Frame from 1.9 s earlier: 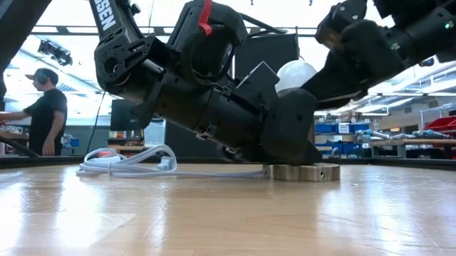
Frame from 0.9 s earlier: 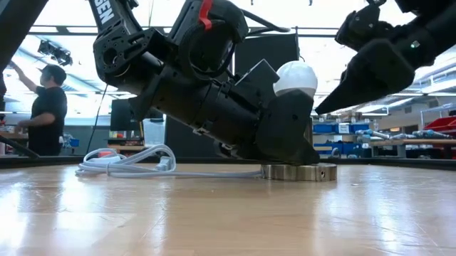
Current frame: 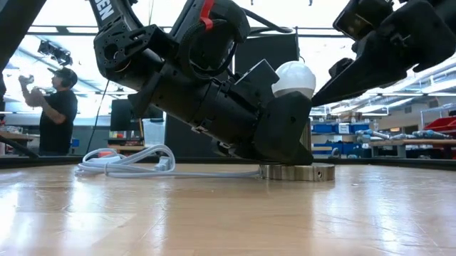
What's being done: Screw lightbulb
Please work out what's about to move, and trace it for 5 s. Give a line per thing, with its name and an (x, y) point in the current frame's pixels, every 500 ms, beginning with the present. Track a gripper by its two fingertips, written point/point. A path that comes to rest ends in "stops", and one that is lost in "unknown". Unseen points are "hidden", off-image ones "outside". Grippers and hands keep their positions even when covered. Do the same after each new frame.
white lightbulb: (294, 89) (294, 89) (293, 88) (292, 88) (290, 89) (288, 93) (290, 90) (296, 88) (293, 89) (288, 90) (284, 90)
robot's left gripper: (291, 160)/(309, 161) (291, 161)/(309, 162) (291, 162)/(309, 163) (291, 162)/(309, 162) (290, 161)/(308, 162) (286, 161)/(304, 162) (288, 160)/(307, 161) (291, 159)/(318, 160) (279, 135)/(308, 136) (281, 117)/(308, 114) (276, 117)/(303, 115)
robot's right gripper: (325, 97)/(312, 103) (342, 94)/(321, 105) (310, 97)/(300, 104) (292, 107)/(280, 112) (281, 111)/(276, 115) (271, 116)/(277, 120) (276, 107)/(280, 112) (316, 118)/(308, 123) (329, 155)/(326, 156) (326, 174)/(321, 172) (309, 143)/(304, 144)

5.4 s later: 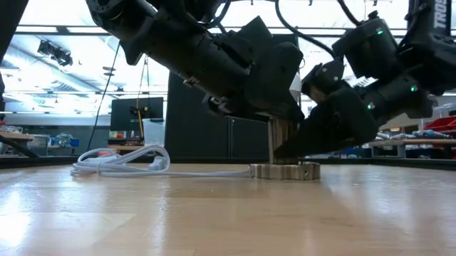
robot's left gripper: (277, 115)/(304, 113) (266, 99)/(290, 99) (271, 100)/(292, 97) (273, 98)/(302, 92) (278, 103)/(304, 100) (282, 104)/(302, 103) (298, 108)/(312, 109) (307, 111)/(316, 111) (283, 113)/(296, 109) (250, 109)/(263, 108) (227, 68)/(244, 67)
robot's right gripper: (277, 154)/(273, 155) (272, 158)/(270, 159) (273, 159)/(272, 161) (274, 160)/(272, 161) (274, 160)/(272, 161) (274, 161)/(272, 162) (276, 163)/(273, 163) (278, 163)/(274, 164) (276, 163)/(274, 164) (276, 160)/(272, 162) (293, 140)/(284, 145)

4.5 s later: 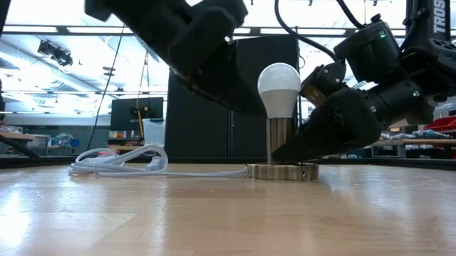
robot's left gripper: (250, 109)/(263, 108) (227, 68)/(244, 67) (196, 70)/(204, 74) (183, 23)/(187, 19) (181, 14)/(185, 6) (204, 84)/(217, 78) (236, 128)/(251, 126) (255, 138)/(271, 132) (271, 135)/(294, 134) (280, 150)/(302, 150) (282, 154)/(298, 156)
robot's right gripper: (276, 160)/(272, 162) (293, 140)/(284, 145) (340, 106)/(322, 117) (363, 20)/(341, 47) (363, 32)/(345, 56) (349, 43)/(334, 64) (341, 53)/(327, 71) (338, 69)/(325, 84) (337, 66)/(324, 82) (330, 78)/(318, 93) (312, 98)/(306, 109)

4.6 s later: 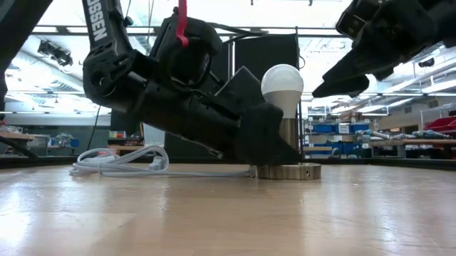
robot's left gripper: (281, 151)/(302, 152) (282, 155)/(297, 157) (282, 155)/(297, 157) (284, 155)/(299, 156) (283, 156)/(298, 157) (286, 159)/(300, 160) (288, 158)/(302, 160) (286, 159)/(300, 161) (285, 158)/(299, 160) stops
robot's right gripper: (326, 80)/(315, 95) (306, 99)/(303, 111) (290, 108)/(296, 114) (265, 106)/(274, 114) (265, 109)/(269, 113) (272, 109)/(270, 113) (286, 106)/(272, 114) (295, 102)/(280, 115) (295, 107)/(298, 113) (260, 95)/(276, 103) (250, 106)/(270, 113)

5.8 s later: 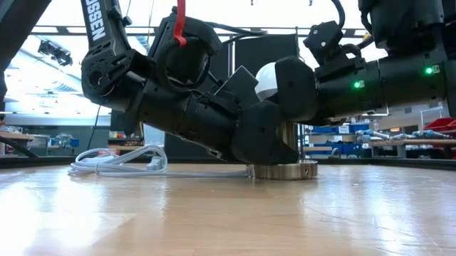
robot's right gripper: (254, 108)/(265, 110) (255, 109)/(263, 113) (262, 109)/(261, 114) (277, 105)/(263, 111) (271, 103)/(255, 113) (272, 89)/(252, 106) (292, 113)/(280, 122) (298, 109)/(300, 121) (286, 102)/(298, 112) (270, 112)/(284, 120) (252, 112)/(273, 116)

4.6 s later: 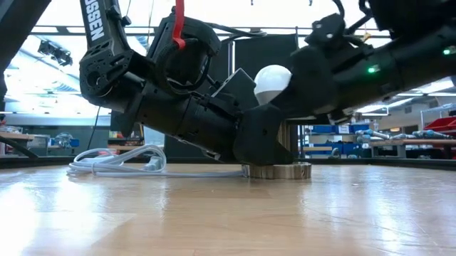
white lightbulb: (274, 91) (274, 92) (274, 92) (273, 92) (276, 89) (280, 85) (283, 85) (281, 88) stops
brass lamp base with white cord: (276, 153) (276, 153) (276, 153) (275, 153) (278, 152) (285, 151) (287, 151) (284, 152) stops
robot's left gripper: (277, 156)/(292, 157) (275, 157)/(291, 159) (276, 158)/(291, 160) (277, 158)/(293, 160) (278, 158)/(294, 160) (287, 156)/(302, 158) (287, 156)/(301, 158) (286, 157)/(301, 158) (286, 157)/(301, 158) (284, 156)/(298, 157) (283, 155)/(298, 157)
robot's right gripper: (262, 115)/(278, 120) (251, 112)/(272, 115) (256, 114)/(267, 115) (261, 113)/(267, 116) (264, 112)/(260, 115) (285, 106)/(268, 111) (275, 102)/(255, 114) (284, 114)/(259, 135) (317, 110)/(300, 123) (314, 110)/(312, 116) (287, 104)/(294, 111)

